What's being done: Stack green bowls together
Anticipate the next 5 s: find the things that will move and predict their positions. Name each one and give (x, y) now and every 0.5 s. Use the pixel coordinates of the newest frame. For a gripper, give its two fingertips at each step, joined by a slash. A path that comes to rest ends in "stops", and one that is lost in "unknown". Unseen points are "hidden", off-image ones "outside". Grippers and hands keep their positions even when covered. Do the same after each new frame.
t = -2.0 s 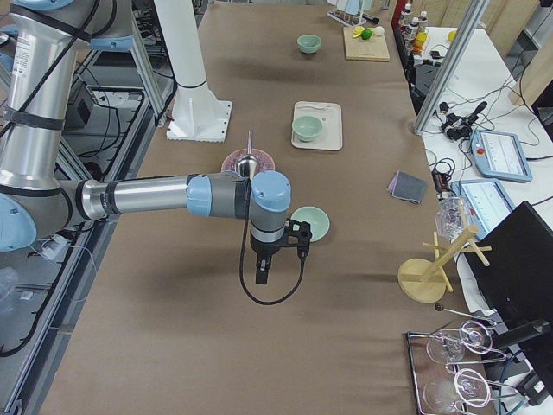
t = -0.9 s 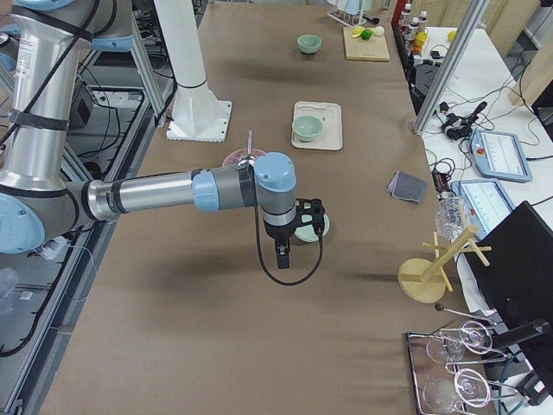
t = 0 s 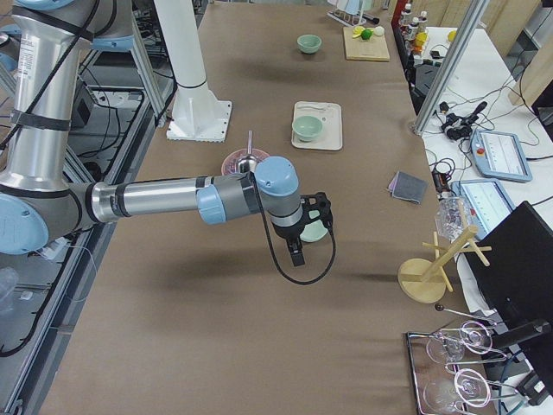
robot's left gripper: outside outside outside (314, 6)/(311, 12) (315, 20)/(312, 27) (313, 28)/(310, 34) (311, 34)/(309, 37) (310, 35)/(308, 38) stops
robot's right gripper: (293, 233)/(300, 261) (296, 236)/(305, 264) (299, 230)/(308, 257) (307, 217)/(314, 242) stops

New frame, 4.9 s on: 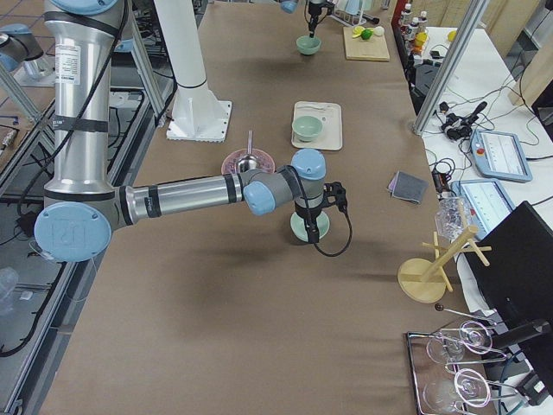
light green bowl: (308, 45) (312, 57) (316, 69) (320, 81) (319, 98) (317, 112) (313, 119) (310, 122) (308, 124) stops
robot's left gripper: (310, 38)/(310, 38) (313, 39)/(313, 39) (319, 50)/(319, 50) (315, 74)/(315, 75) (313, 88)/(313, 88) (309, 104)/(310, 105) (306, 111)/(306, 112) (304, 113)/(305, 113) (302, 114)/(302, 115) stops

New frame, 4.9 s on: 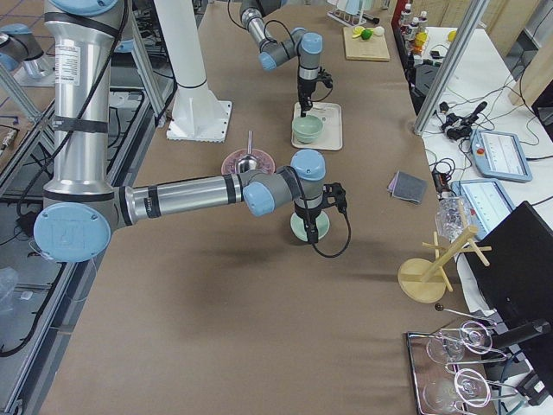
light green bowl: (309, 224) (309, 224) (309, 224) (309, 224) (309, 224) (309, 224) (309, 224) (309, 224) (311, 221) (315, 214) (319, 207)
robot's left gripper: (301, 117)/(302, 118) (301, 117)/(302, 118) (301, 116)/(302, 118) (301, 102)/(305, 111) (308, 66)/(308, 75) (317, 31)/(314, 39) (318, 18)/(314, 26) (318, 18)/(314, 25) (318, 18)/(314, 25) (319, 16)/(315, 23) (323, 4)/(318, 11)
robot's right gripper: (306, 217)/(311, 241) (306, 217)/(311, 241) (306, 216)/(312, 240) (305, 217)/(311, 241) (303, 220)/(308, 243) (302, 223)/(308, 245) (306, 231)/(310, 253) (309, 233)/(310, 249) (310, 237)/(310, 238) (311, 234)/(311, 235) (319, 224)/(319, 225)

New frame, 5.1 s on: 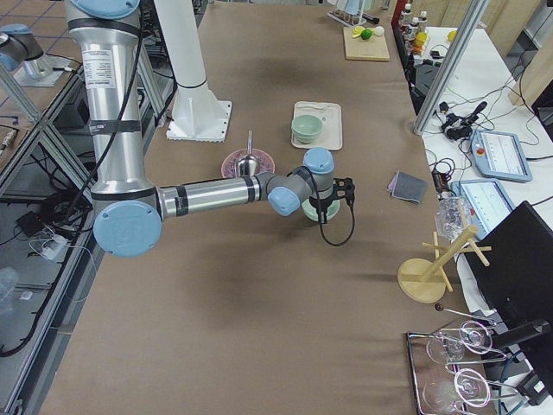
light green bowl: (321, 205) (324, 170) (326, 138) (316, 126) (306, 114) (305, 116) (306, 118) (306, 121) stops
robot's left gripper: outside/(319, 5) outside stops
robot's right gripper: (322, 219)/(322, 220) (329, 185)/(329, 186) (321, 144)/(321, 145) (308, 124)/(308, 125) (301, 122)/(301, 123) (302, 126)/(302, 127) (303, 130)/(302, 131) stops

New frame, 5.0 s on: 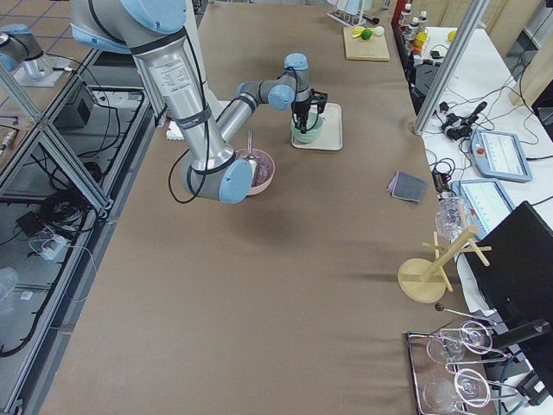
robot's right gripper: (304, 133)/(304, 134) (304, 133)/(303, 133) (303, 133)/(303, 134) (307, 129)/(305, 138) (311, 125)/(308, 140) (321, 139)/(322, 155) (326, 177)/(330, 197) (315, 227)/(320, 251) (308, 248)/(307, 276) (300, 260)/(298, 289) (295, 267)/(291, 297)

